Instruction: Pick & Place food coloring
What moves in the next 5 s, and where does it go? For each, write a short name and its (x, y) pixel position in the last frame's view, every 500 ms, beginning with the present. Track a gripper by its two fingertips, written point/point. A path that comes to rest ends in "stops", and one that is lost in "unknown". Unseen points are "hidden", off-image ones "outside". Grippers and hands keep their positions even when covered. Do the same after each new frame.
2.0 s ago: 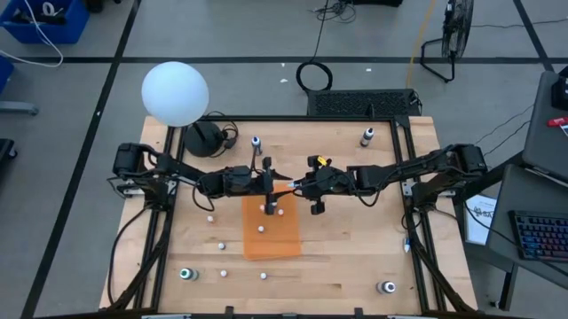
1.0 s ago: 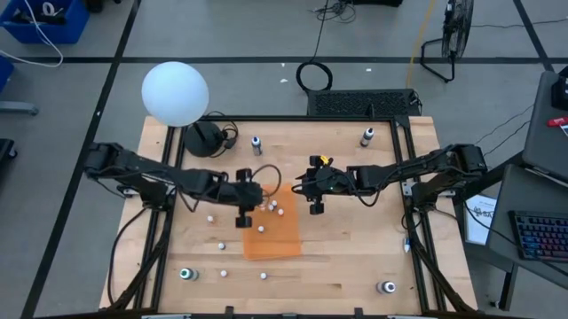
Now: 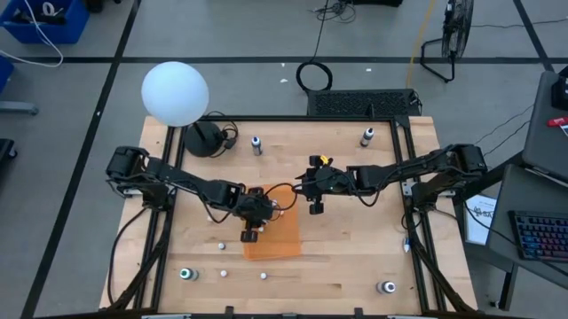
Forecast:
robot's left gripper: (266, 220)/(266, 223) (268, 218)/(267, 229) (270, 211)/(268, 222) (256, 196)/(254, 209) (252, 190)/(251, 203) stops
robot's right gripper: (295, 188)/(295, 178) (295, 188)/(295, 178) (298, 185)/(299, 175) (347, 231)/(348, 224) (383, 251)/(388, 246) (401, 253)/(402, 252) (412, 252)/(412, 252) (386, 230)/(386, 230) (392, 236)/(393, 236) (394, 252)/(398, 245) (392, 258)/(396, 253)

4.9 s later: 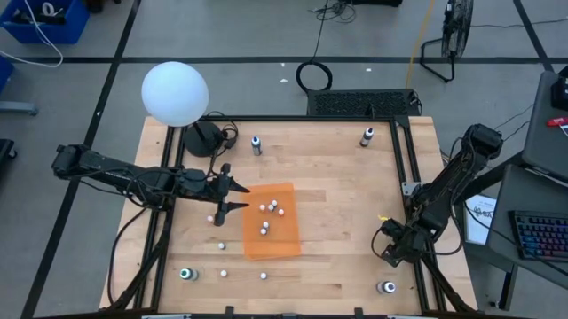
small blue food coloring bottle with white cap: hidden hidden hidden hidden (329, 219) (338, 219) (354, 221) hidden hidden hidden hidden
robot's left gripper: (252, 192)/(251, 204) (252, 192)/(251, 204) (252, 192)/(251, 204) (258, 187)/(258, 199) (269, 188)/(270, 200) stops
robot's right gripper: (392, 258)/(396, 253) (395, 255)/(398, 251) (383, 248)/(383, 246) (346, 224)/(347, 222) (327, 216)/(327, 215) (333, 220)/(333, 219) (356, 225)/(357, 219) (357, 213)/(358, 208) (358, 218)/(358, 213) stops

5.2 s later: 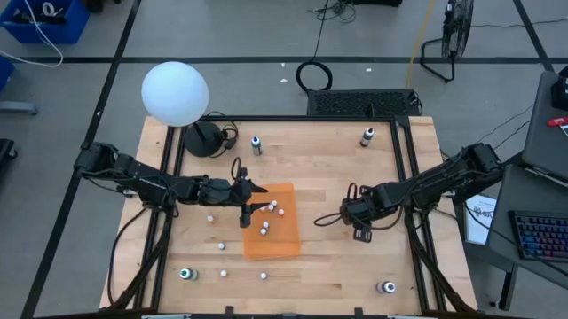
robot's right gripper: (356, 223)/(358, 214) (357, 223)/(358, 215) (358, 223)/(359, 217) (358, 221)/(358, 219) (330, 215)/(330, 212) (294, 218)/(293, 215) (290, 225)/(288, 223) (290, 228)/(287, 222) (323, 237)/(324, 229) (380, 272)/(386, 265) (382, 283)/(388, 278)

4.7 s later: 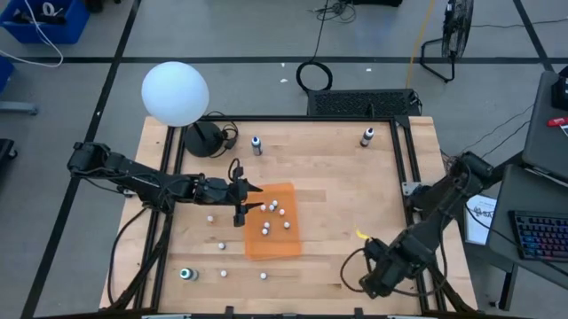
robot's right gripper: (383, 285)/(389, 280) (380, 282)/(386, 276) (391, 290)/(398, 285) (385, 288)/(392, 283) (386, 294)/(393, 289) (388, 295)/(394, 291) (386, 295)/(393, 291) (389, 299)/(395, 296) (388, 289)/(393, 285) (365, 261)/(365, 260) (384, 286)/(388, 284)

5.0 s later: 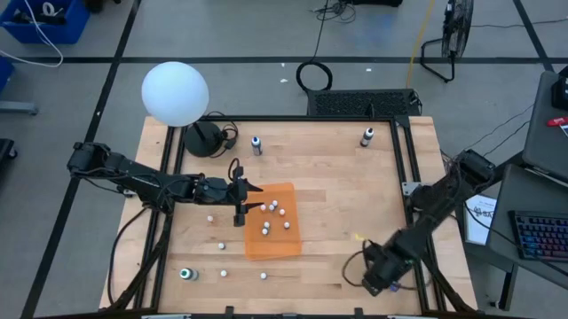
large purple food coloring bottle: (387, 285) hidden (376, 305) (376, 307) hidden hidden hidden (374, 266) (362, 236) (362, 200) (366, 167)
robot's right gripper: (384, 286)/(388, 284) (381, 280)/(384, 277) (377, 268)/(381, 265) (370, 262)/(373, 259) (366, 267)/(367, 266) outside (387, 313)/(387, 313) (370, 266)/(370, 266) (363, 262)/(367, 256) (357, 223)/(361, 211) (370, 185)/(375, 175)

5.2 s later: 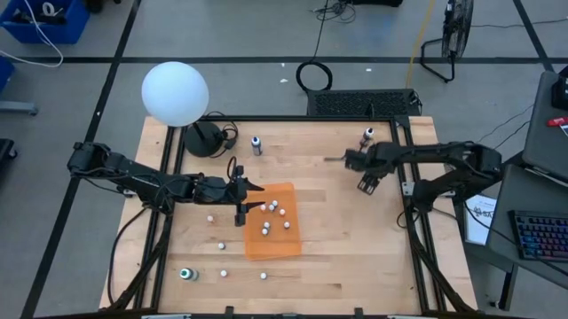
large dark food coloring bottle: (367, 137) hidden hidden (366, 137) (366, 136) hidden hidden hidden hidden (347, 142) (325, 157)
robot's right gripper: (374, 176)/(380, 167) (367, 160)/(374, 151) (364, 154)/(371, 146) (364, 135)/(374, 130) (360, 133)/(369, 128) (361, 133)/(371, 128) (366, 132)/(371, 129) (366, 133)/(372, 130) (367, 134)/(372, 131) (357, 132)/(361, 129) (324, 155)/(326, 150)

